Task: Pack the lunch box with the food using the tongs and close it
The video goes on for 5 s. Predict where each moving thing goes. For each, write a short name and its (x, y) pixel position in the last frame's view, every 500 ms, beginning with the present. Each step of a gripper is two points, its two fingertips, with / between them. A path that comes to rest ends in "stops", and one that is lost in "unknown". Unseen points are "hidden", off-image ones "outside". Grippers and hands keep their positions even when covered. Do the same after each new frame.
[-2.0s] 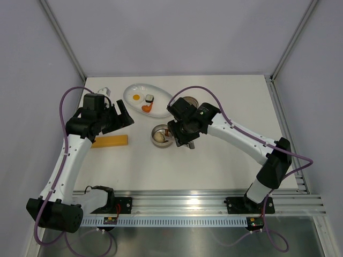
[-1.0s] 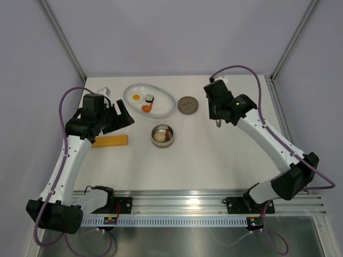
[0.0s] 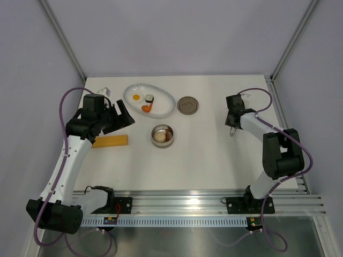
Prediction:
metal tongs: (237, 115) (238, 120) stops
round brown lid: (188, 105) (188, 105) (188, 105) (188, 105) (188, 108) (191, 111) (187, 112) (183, 114) (183, 114) (178, 114) (173, 113)
robot's left gripper: (119, 126)/(134, 121) (118, 127)/(133, 121) (118, 130)/(133, 125) (117, 131)/(133, 125) (118, 132)/(133, 126) (142, 132)/(157, 128) (164, 121)/(176, 116) (172, 119)/(181, 114) (178, 117)/(182, 115) (175, 117)/(178, 117) (170, 115)/(174, 115)
robot's right gripper: (232, 123)/(240, 125) (226, 119)/(243, 124) (204, 99)/(217, 103) (196, 108)/(205, 112) (198, 111)/(198, 111) (204, 116)/(204, 116) (195, 117)/(195, 117) (193, 118)/(193, 118) (193, 118)/(193, 118) (190, 117)/(201, 122) (221, 123)/(235, 129)

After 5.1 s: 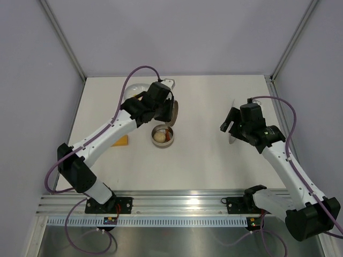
round brown lid: (172, 113) (167, 115) (161, 121) (162, 125) (162, 128) (162, 130) (162, 132) (163, 135) (165, 141) stops
round steel lunch box: (162, 136) (162, 136) (162, 136) (162, 136) (162, 136) (162, 136) (163, 137) (164, 140) (166, 147) stops
robot's left gripper: (168, 116)/(172, 116) (155, 119)/(159, 121) (158, 124)/(161, 127) (162, 128)/(164, 130) (161, 131)/(163, 134) (161, 133)/(163, 135) (158, 130)/(166, 139) (158, 130)/(168, 143) (161, 135)/(173, 148) (163, 136)/(177, 148) (165, 126)/(183, 135)
robot's right gripper: (222, 127)/(237, 133) (222, 131)/(237, 137) (221, 133)/(236, 140) stops

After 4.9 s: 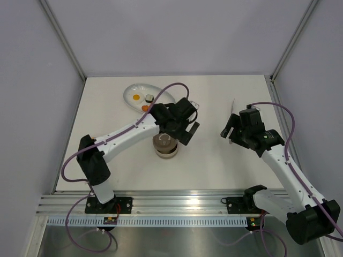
robot's left gripper: (168, 129)/(185, 140) (145, 126)/(162, 126) (152, 129)/(168, 127) (154, 135)/(169, 133) (156, 136)/(171, 133) (155, 138)/(170, 135) (155, 137)/(170, 134) (154, 137)/(169, 133) (146, 127)/(162, 124) (124, 121)/(140, 114) (125, 126)/(141, 118)
robot's right gripper: (222, 133)/(236, 140) (193, 140)/(207, 142) (170, 141)/(184, 142) (169, 141)/(181, 143) (173, 143)/(178, 144) (175, 144)/(177, 144) (176, 144)/(177, 145) (175, 144)/(179, 144) (170, 137)/(177, 138) (159, 141)/(173, 139) (160, 141)/(173, 138)

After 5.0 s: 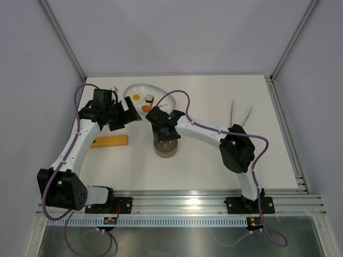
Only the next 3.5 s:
robot's left gripper: (125, 126)/(141, 118) (123, 125)/(139, 117) (122, 126)/(138, 118) (122, 126)/(138, 118) (121, 125)/(138, 117) (121, 126)/(137, 117) (121, 126)/(137, 118) (122, 133)/(137, 125)
robot's right gripper: (160, 140)/(173, 138) (158, 141)/(171, 138) (160, 135)/(173, 133) (159, 146)/(171, 143) (159, 143)/(171, 140) (160, 145)/(172, 142) (172, 124)/(189, 123) (204, 135)/(223, 139)

